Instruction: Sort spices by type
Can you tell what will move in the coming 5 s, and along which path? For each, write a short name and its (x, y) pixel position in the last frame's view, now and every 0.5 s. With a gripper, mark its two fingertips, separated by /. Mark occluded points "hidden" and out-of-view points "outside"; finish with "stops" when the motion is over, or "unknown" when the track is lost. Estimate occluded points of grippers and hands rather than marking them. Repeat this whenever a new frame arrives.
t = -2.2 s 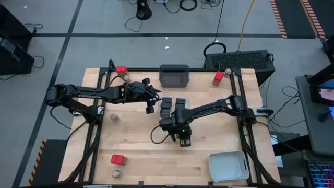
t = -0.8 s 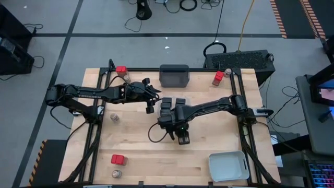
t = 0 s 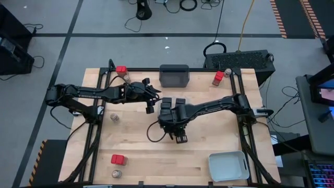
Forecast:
robot's left gripper: (161, 92)/(162, 98) (161, 92)/(162, 98) (161, 92)/(162, 98) (160, 94)/(161, 101) (161, 110)/(161, 117) (167, 117)/(168, 124) (169, 124)/(169, 131) (168, 125)/(168, 132) (169, 127)/(169, 134) (171, 128)/(171, 137) (175, 128)/(174, 139)
robot's right gripper: (178, 132)/(177, 128) (178, 133)/(176, 128) (178, 134)/(176, 125) (183, 121)/(181, 110) (196, 118)/(197, 108) stops

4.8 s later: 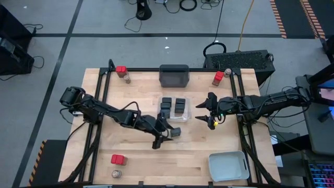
robot's left gripper: (174, 129)/(173, 140) (176, 129)/(176, 140) (177, 130)/(177, 140) (177, 127)/(178, 137) (178, 127)/(179, 137) (177, 124)/(178, 133) (177, 124)/(179, 134) (177, 124)/(178, 134) (176, 125)/(177, 133) (176, 128)/(177, 132) (177, 125)/(177, 130)

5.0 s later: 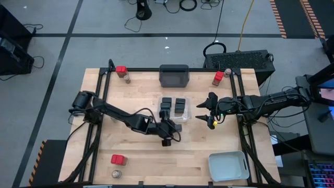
black-lidded spice jar: (177, 128) (177, 121) (178, 112) (179, 112) (179, 113) stops
robot's left gripper: (177, 125)/(177, 130) (177, 117)/(177, 122) (180, 110)/(180, 115) (180, 109)/(180, 114) (180, 110)/(180, 115) stops

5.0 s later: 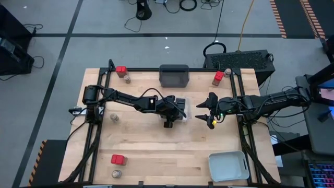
robot's left gripper: (180, 110)/(179, 117) (180, 109)/(180, 116) (176, 104)/(176, 112) (163, 102)/(163, 110) (154, 106)/(155, 113) (151, 98)/(152, 106) (150, 87)/(152, 94) (150, 88)/(152, 95) (151, 93)/(152, 100) stops
robot's right gripper: (195, 116)/(196, 107) (195, 116)/(196, 107) (195, 116)/(196, 107) (195, 116)/(197, 107) (195, 117)/(196, 108) (193, 112)/(195, 104) (195, 94)/(199, 87) (205, 78)/(211, 73) (211, 73)/(219, 71) (216, 73)/(225, 72) (216, 71)/(224, 72)

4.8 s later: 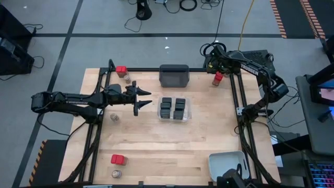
red-lidded spice jar: (218, 78) (218, 79) (218, 79) (219, 79) (218, 79) (209, 73) (197, 68) (179, 69) (171, 70) (169, 71) (169, 72)
robot's right gripper: (215, 72)/(224, 72) (216, 71)/(224, 72) (215, 75)/(223, 76) (215, 77)/(223, 78) (215, 78)/(221, 78) (211, 76)/(217, 75) (194, 66)/(200, 64) (177, 70)/(181, 67) (167, 70)/(172, 68) stops

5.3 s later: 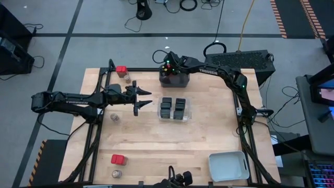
red-lidded spice jar: (170, 73) (176, 75) (180, 76) (182, 76) (183, 77) stops
robot's right gripper: (166, 71)/(172, 70) (174, 72)/(179, 71) (178, 72)/(184, 71) (179, 70)/(185, 70) (178, 70)/(186, 69) (178, 70)/(186, 68) (170, 67)/(178, 65) (170, 72)/(175, 70) (173, 72)/(173, 72) (176, 72)/(176, 72) (178, 70)/(178, 70)

